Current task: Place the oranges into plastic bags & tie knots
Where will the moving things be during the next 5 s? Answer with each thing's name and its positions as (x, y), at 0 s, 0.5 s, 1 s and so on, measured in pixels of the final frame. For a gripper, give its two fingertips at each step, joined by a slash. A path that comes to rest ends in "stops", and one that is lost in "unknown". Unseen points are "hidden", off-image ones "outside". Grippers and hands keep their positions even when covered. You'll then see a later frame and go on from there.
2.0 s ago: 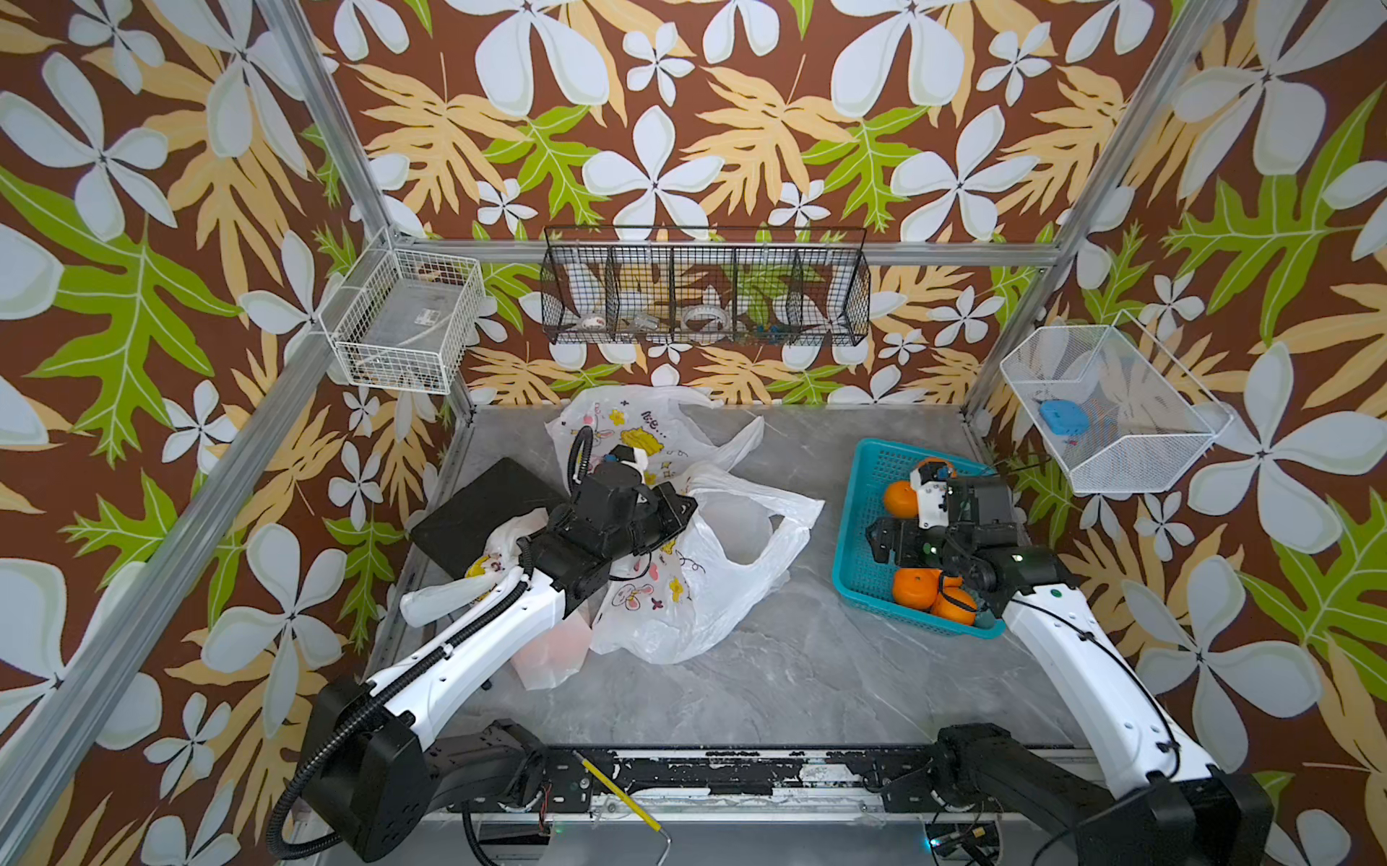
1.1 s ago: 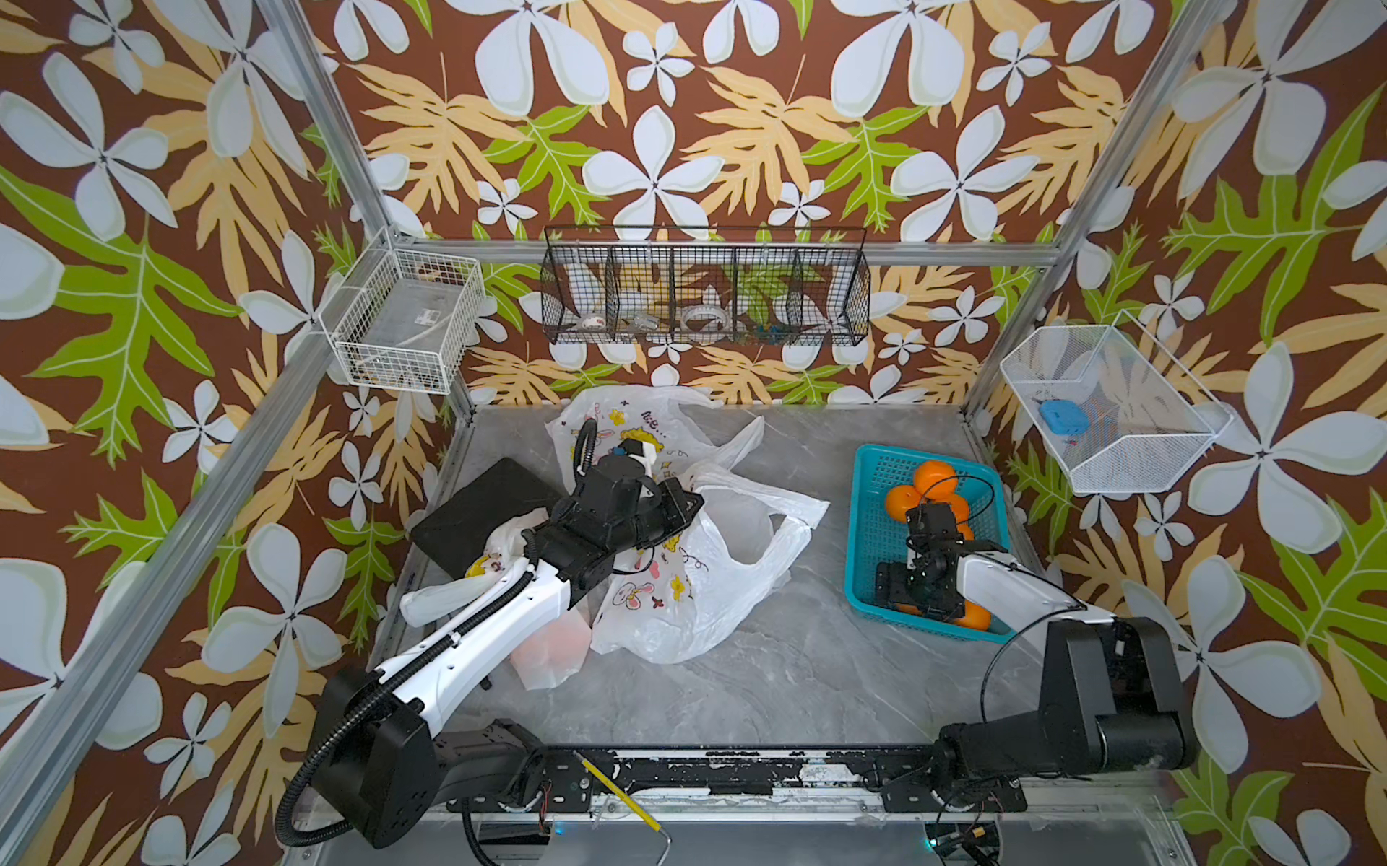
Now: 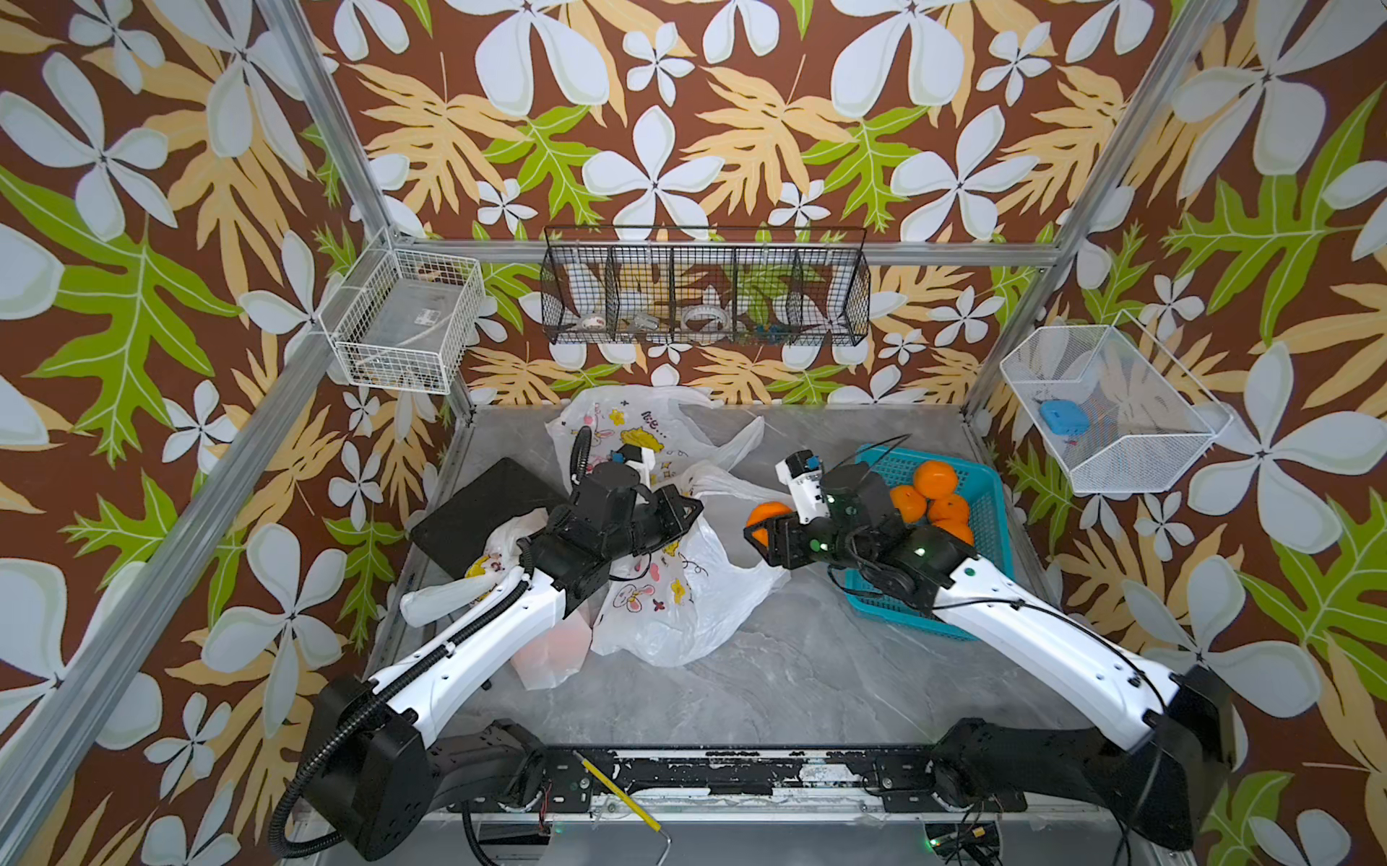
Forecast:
orange: (769, 526) hidden hidden hidden hidden hidden hidden hidden hidden hidden (713, 569)
orange: (951, 537) hidden hidden hidden hidden hidden (798, 522) (742, 522) (716, 522) (700, 522) (685, 522)
robot's right gripper: (747, 532)/(776, 525) (700, 539)/(734, 532) (804, 507)/(853, 501) (907, 553)/(965, 563) (912, 572)/(965, 582) (920, 556)/(953, 563) (814, 519)/(842, 516) (718, 528)/(744, 522) (726, 513)/(763, 501) (878, 529)/(934, 534) (913, 559)/(970, 566)

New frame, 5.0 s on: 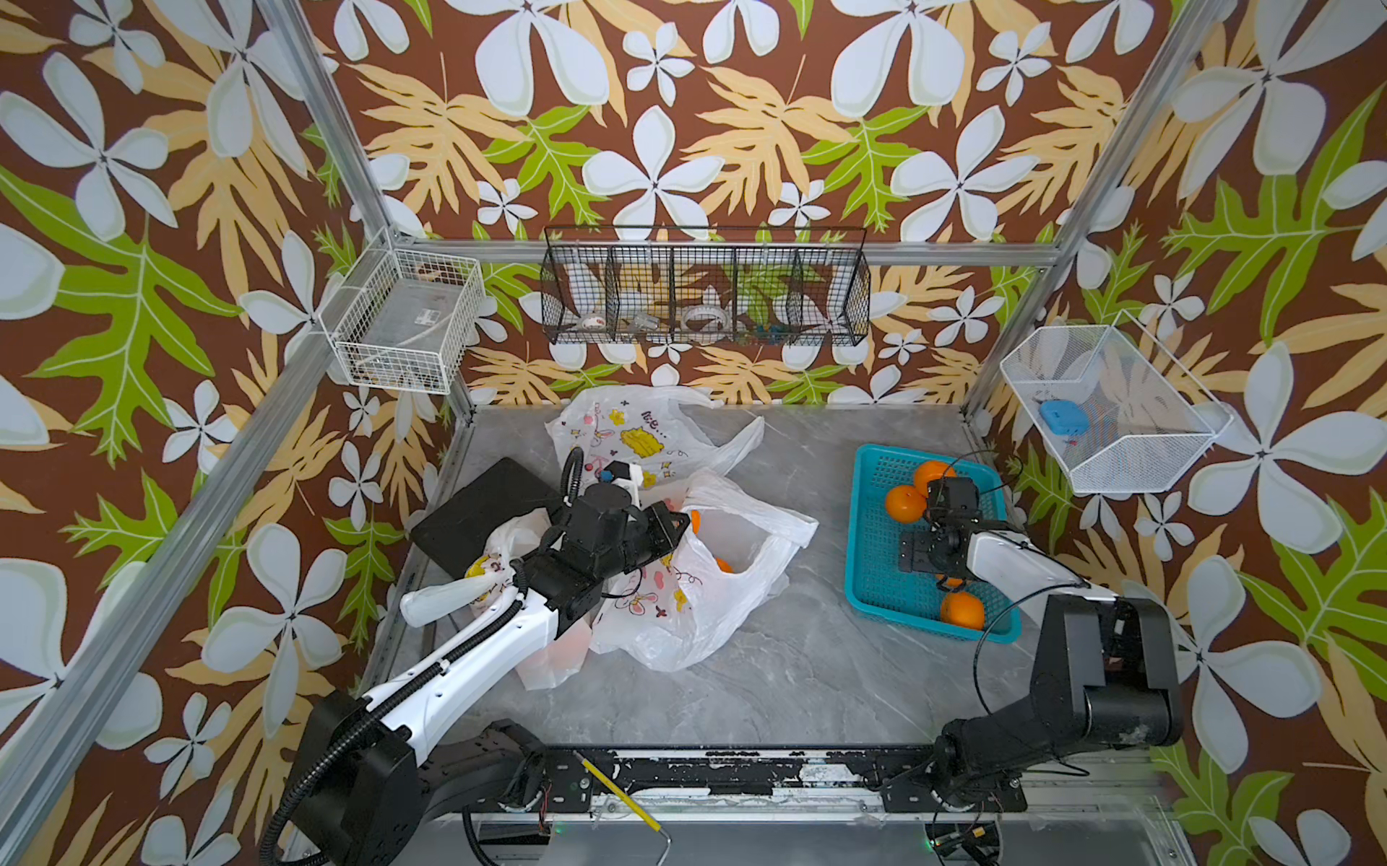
orange: (951, 569) (911, 541) (898, 552) (897, 556) (880, 526) (757, 541) (730, 552) (720, 562) (715, 567) hidden hidden
robot's left gripper: (686, 520)/(688, 519) (685, 519)/(687, 518) (685, 519)/(687, 518) (685, 520)/(687, 519) (684, 519)/(686, 518) (684, 518)/(686, 518) (685, 519)/(687, 518) (683, 519)/(685, 519) (686, 521)/(688, 520) (682, 512)/(693, 509) (748, 533)/(783, 557)
robot's right gripper: (913, 559)/(970, 566) (884, 552)/(930, 561) (894, 555)/(946, 565) (879, 556)/(915, 566) (880, 528)/(912, 533) (729, 552)/(757, 541) (693, 544)/(728, 532) (754, 513)/(795, 499) (780, 538)/(812, 538) (796, 513)/(797, 513) (817, 500)/(818, 500)

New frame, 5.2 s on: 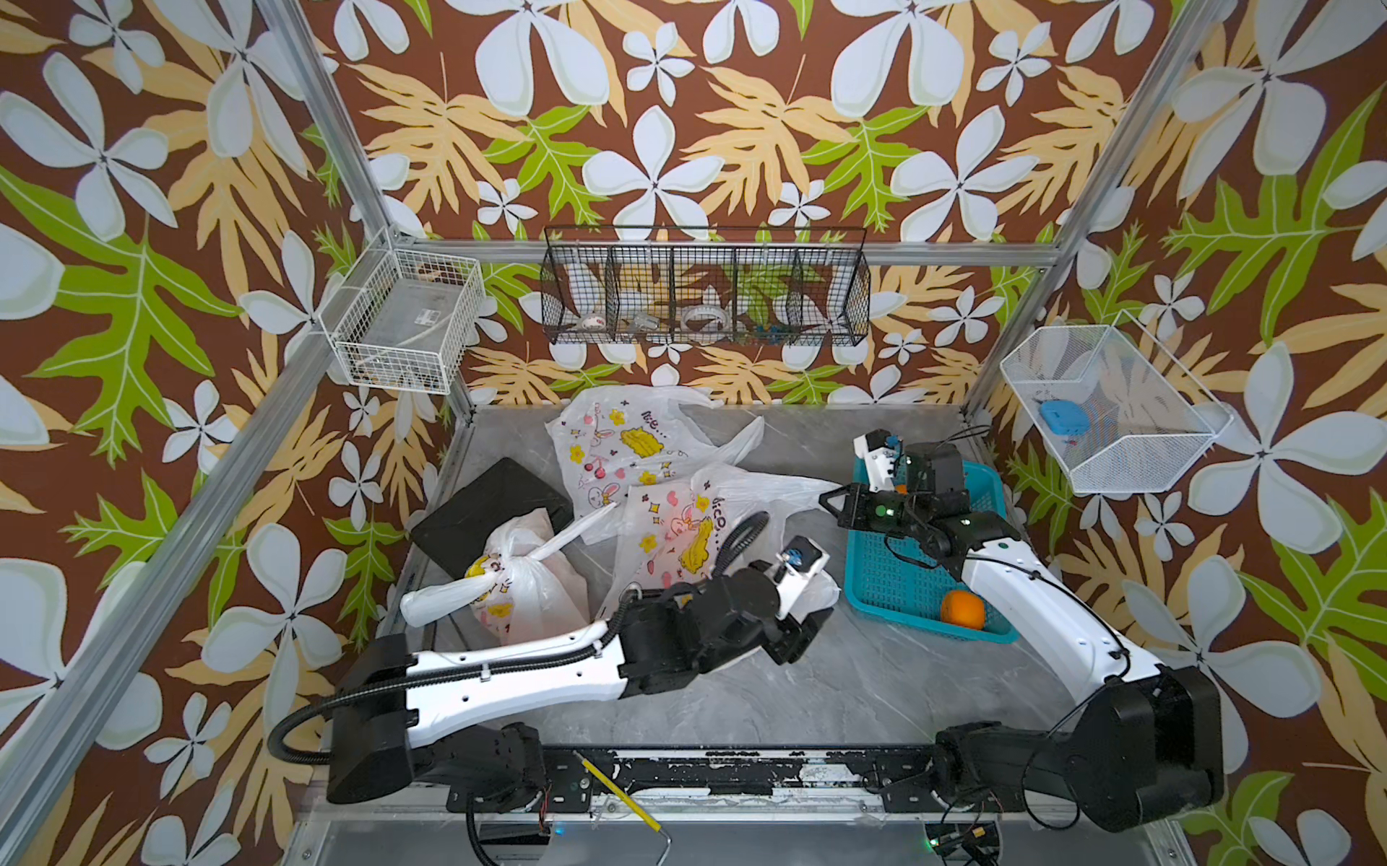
white printed plastic bag: (704, 561) (702, 561) (702, 558) (718, 542) (732, 528) (731, 532) (733, 537) (729, 539) (730, 536) (733, 532) (736, 527)
robot's left gripper: (792, 574)/(828, 610) (822, 605)/(852, 647) (793, 597)/(806, 620) (787, 583)/(790, 585) (692, 496)/(696, 498) (685, 495)/(688, 497) (688, 491)/(691, 493) (690, 490)/(692, 492) (681, 477)/(704, 494) (695, 472)/(733, 504) (728, 483)/(737, 490)
robot's right gripper: (820, 499)/(821, 499) (818, 498)/(819, 499) (820, 500)/(820, 500) (823, 488)/(824, 489) (847, 445)/(848, 445) (856, 446)/(878, 445) (786, 470)/(810, 448) (727, 484)/(742, 464) (726, 450)/(727, 450) (732, 436)/(733, 435) (732, 433)/(733, 432)

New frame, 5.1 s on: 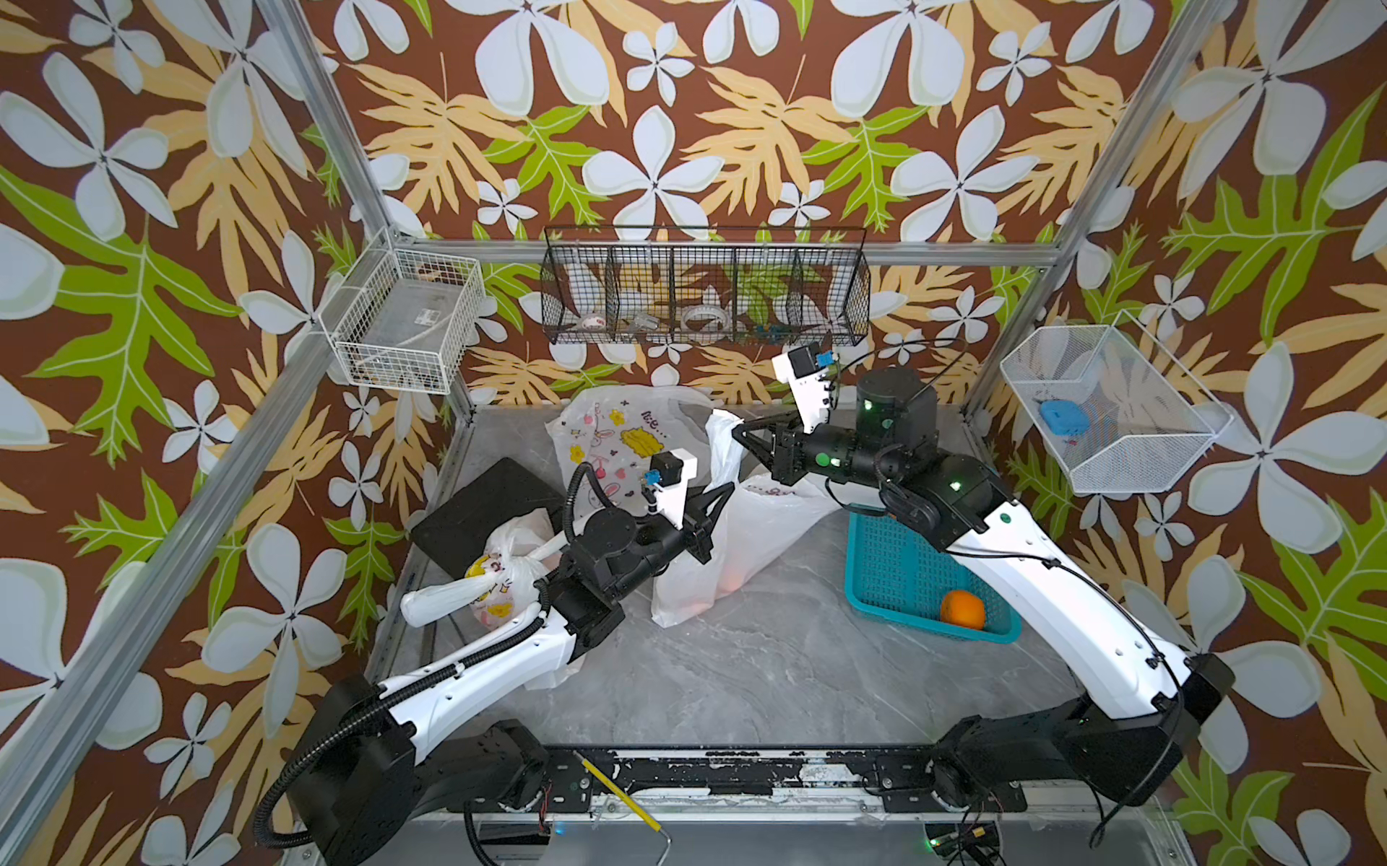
white printed plastic bag: (737, 526) (728, 517) (728, 520) (761, 543) (750, 558) (743, 567) (743, 567) (742, 566) (739, 579) (737, 598) (735, 603)
robot's left gripper: (730, 484)/(732, 485) (705, 479)/(707, 481) (704, 480)/(706, 481) (694, 474)/(696, 476) (689, 504)/(691, 506) (682, 500)/(684, 502) (685, 503)/(687, 505) (687, 501)/(688, 503) (700, 502)/(702, 504) (720, 533)/(721, 536) (727, 554)/(728, 557)
robot's right gripper: (733, 431)/(738, 428) (881, 429)/(929, 419) (869, 467)/(880, 466) (881, 429)/(882, 428) (838, 445)/(851, 446) (862, 501)/(894, 472) (825, 519)/(844, 473) (805, 497)/(820, 451) (795, 498)/(795, 497) (766, 553)/(766, 552) (748, 563)/(745, 549)

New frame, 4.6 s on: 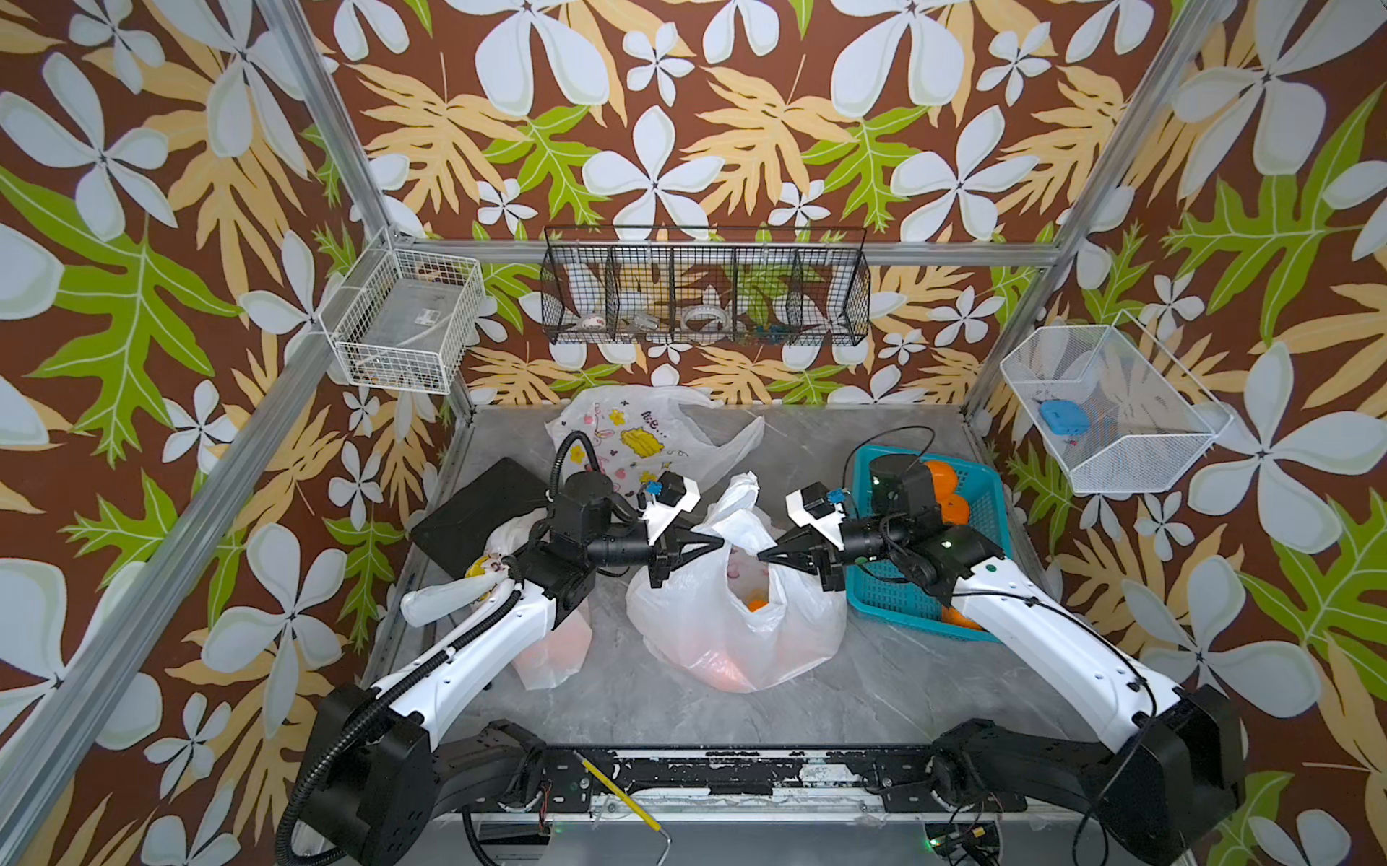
robot's left gripper: (722, 541)/(723, 543) (728, 556)/(729, 558) (729, 557)/(729, 560) (733, 563)/(733, 566) (736, 563)/(736, 567) (739, 556)/(739, 563) (740, 537)/(744, 561) (750, 535)/(752, 543) (750, 538)/(751, 540) (749, 545)/(749, 548) (747, 546)/(748, 551)
robot's right gripper: (759, 556)/(759, 555) (744, 564)/(740, 548) (752, 569)/(747, 540) (755, 577)/(744, 523) (745, 576)/(733, 524) (742, 557)/(740, 550) (739, 550)/(739, 549) (740, 554)/(739, 547) (768, 555)/(768, 520) (771, 530)/(771, 486) (769, 507)/(769, 505)

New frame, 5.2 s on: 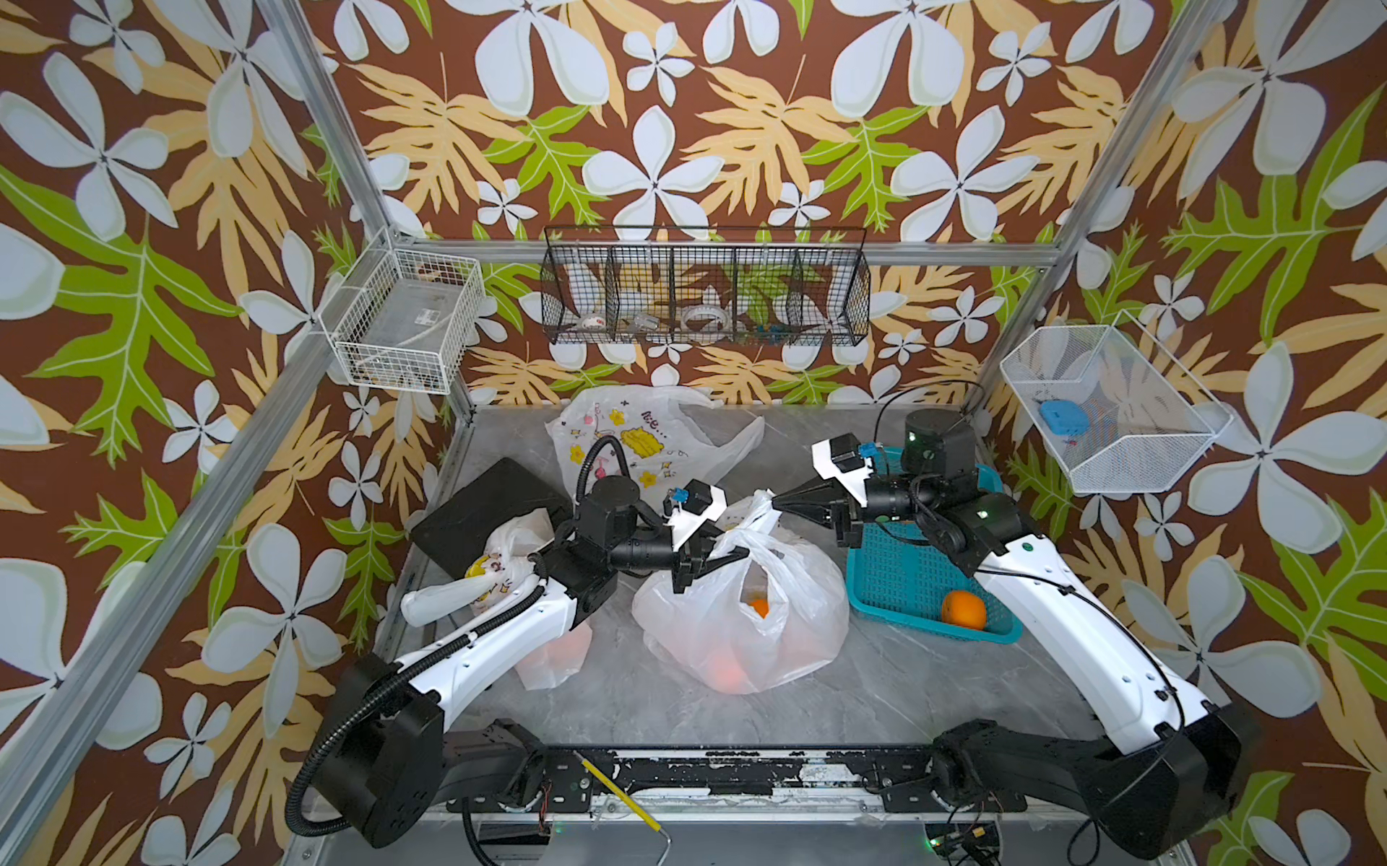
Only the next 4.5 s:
robot's right gripper: (773, 504)/(773, 503) (790, 548)/(790, 546) (757, 582)/(757, 579) (771, 515)/(777, 489) (749, 574)/(752, 542) (731, 564)/(739, 526) (736, 574)/(742, 515) (722, 568)/(726, 526) (731, 535)/(732, 533) (725, 525)/(726, 524)

